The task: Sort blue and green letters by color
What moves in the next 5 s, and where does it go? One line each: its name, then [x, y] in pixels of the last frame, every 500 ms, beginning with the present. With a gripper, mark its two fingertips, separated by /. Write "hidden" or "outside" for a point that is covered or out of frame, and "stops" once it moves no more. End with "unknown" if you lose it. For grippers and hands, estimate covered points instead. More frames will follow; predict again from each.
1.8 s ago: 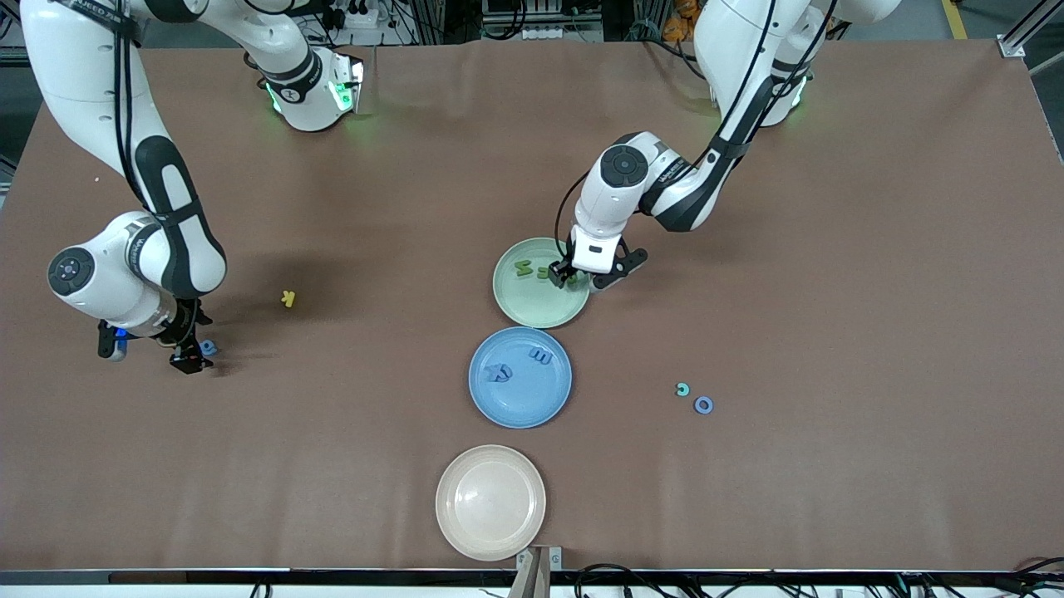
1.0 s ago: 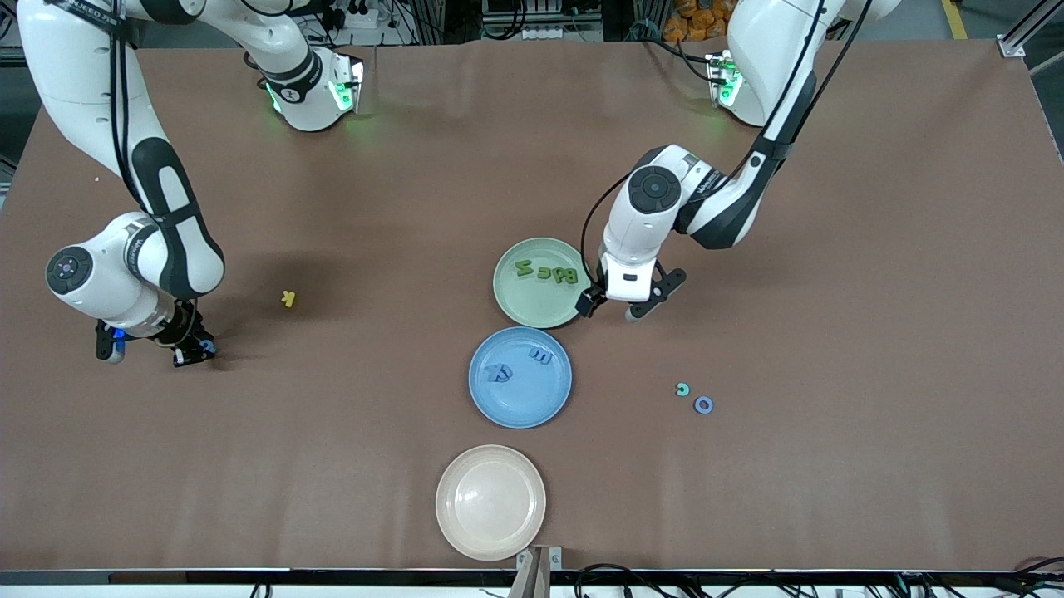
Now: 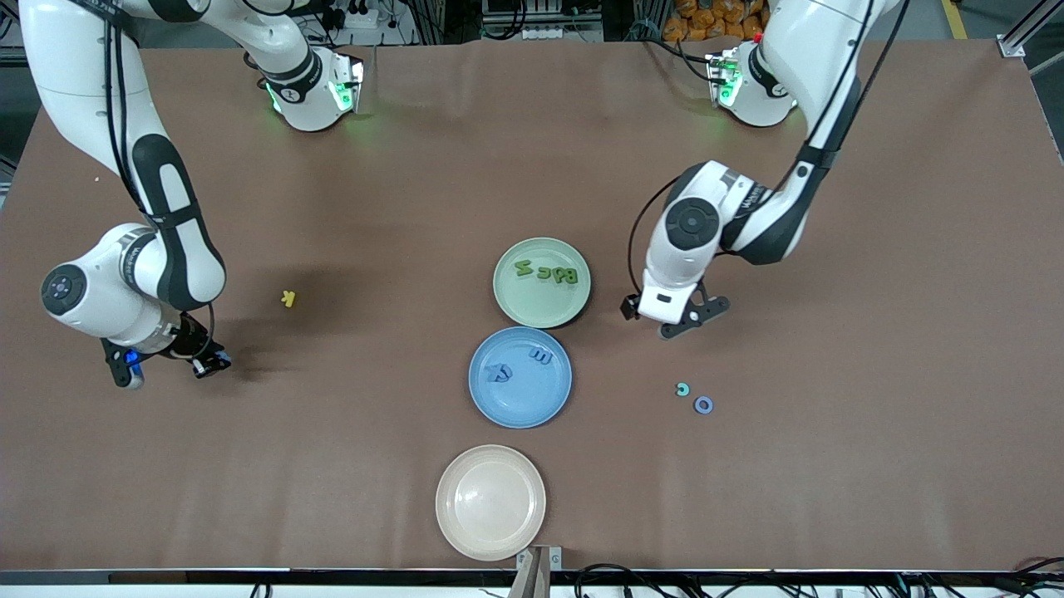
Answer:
small blue letter: [221, 355] [171, 385] [270, 370] [368, 356] hidden hidden hidden hidden hidden hidden hidden
robot's left gripper: [635, 315]/[674, 296] [685, 309]/[730, 300] [712, 302]/[757, 295] [720, 270]/[765, 262] [760, 261]/[806, 255] [765, 258]/[812, 252] [801, 280]/[852, 273] stops
robot's right gripper: [220, 351]/[225, 364] [242, 367]/[255, 376] [313, 376]/[330, 379] [396, 368]/[414, 365] [449, 371]/[467, 365] [481, 371]/[498, 364] [475, 371]/[517, 355] [446, 377]/[491, 363] [361, 401]/[409, 393] [289, 412]/[338, 407] [233, 408]/[283, 406]

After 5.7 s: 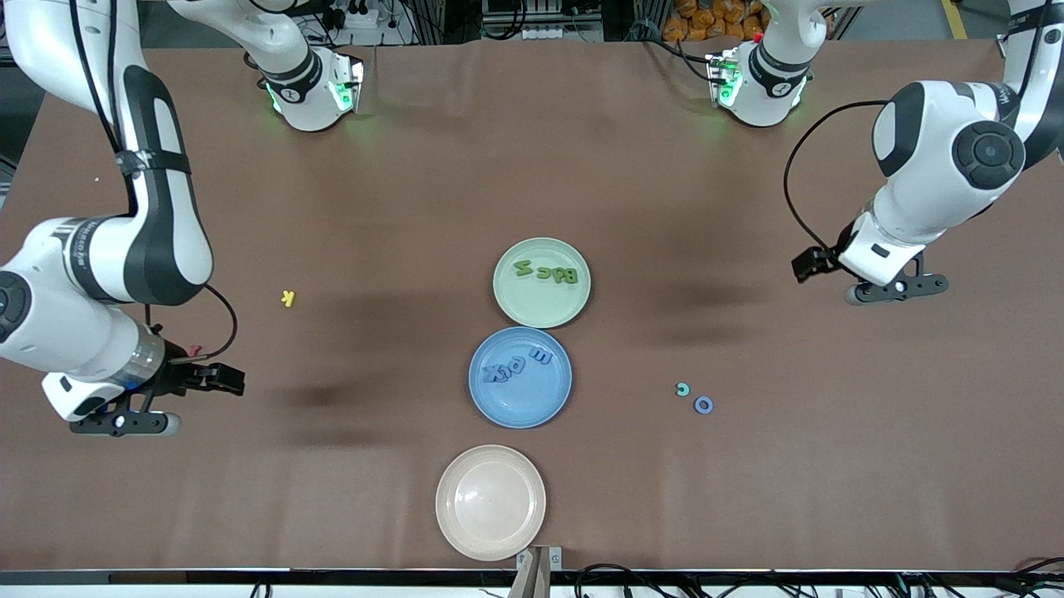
robot's left gripper: [801, 278]/[853, 271] [802, 271]/[855, 266] [802, 271]/[855, 266] [807, 265]/[863, 261] [833, 275]/[894, 271] [831, 289]/[892, 286] [854, 292]/[916, 286] [873, 270]/[938, 265] [854, 257]/[913, 252] [887, 249]/[950, 244] [883, 229]/[950, 229]
robot's right gripper: [188, 391]/[240, 391] [165, 374]/[221, 373] [123, 351]/[185, 350] [71, 332]/[138, 333] [14, 301]/[86, 305] outside/[54, 288] outside/[54, 270] [3, 268]/[76, 272] stops

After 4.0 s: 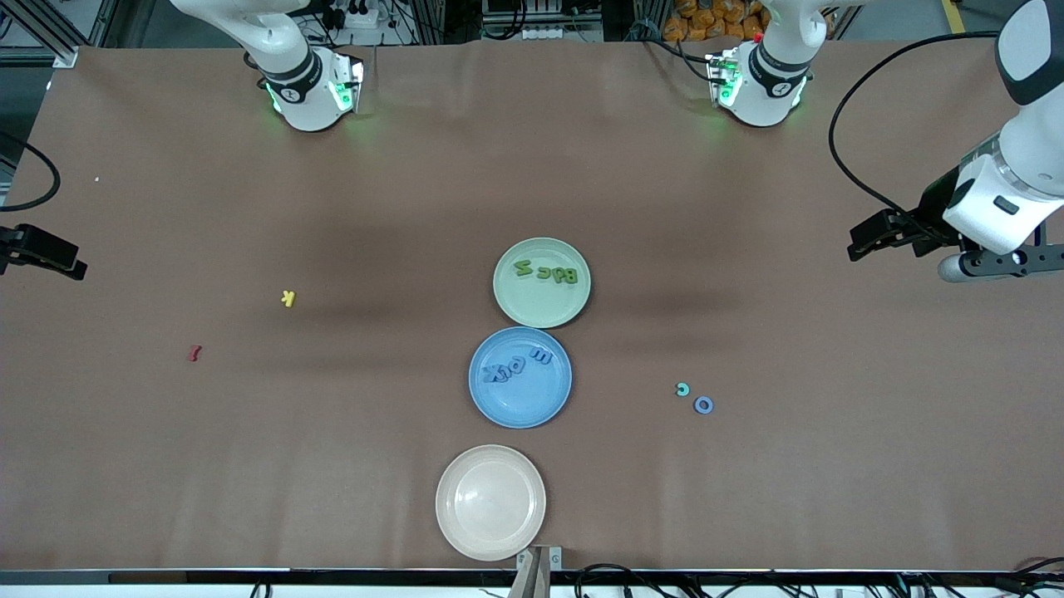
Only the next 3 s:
robot's left gripper: [854, 257]/[913, 252] [886, 249]/[950, 244] [883, 229]/[950, 229] [893, 218]/[962, 223] [894, 218]/[964, 223] [898, 218]/[967, 223] [914, 221]/[988, 224]
robot's right gripper: [10, 268]/[82, 273] [9, 268]/[81, 273] [6, 267]/[79, 271] outside/[72, 266] [10, 240]/[80, 244] stops

